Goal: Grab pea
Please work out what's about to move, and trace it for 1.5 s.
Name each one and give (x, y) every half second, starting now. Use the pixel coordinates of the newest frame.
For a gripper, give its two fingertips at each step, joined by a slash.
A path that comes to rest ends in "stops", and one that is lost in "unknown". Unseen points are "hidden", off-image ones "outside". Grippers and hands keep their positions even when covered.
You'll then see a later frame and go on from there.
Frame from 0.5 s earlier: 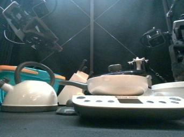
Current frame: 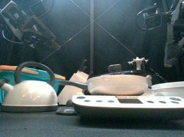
right gripper: (167, 66)/(174, 59) (172, 77)/(181, 72) (176, 86)/(183, 82) (177, 91)/(183, 89)

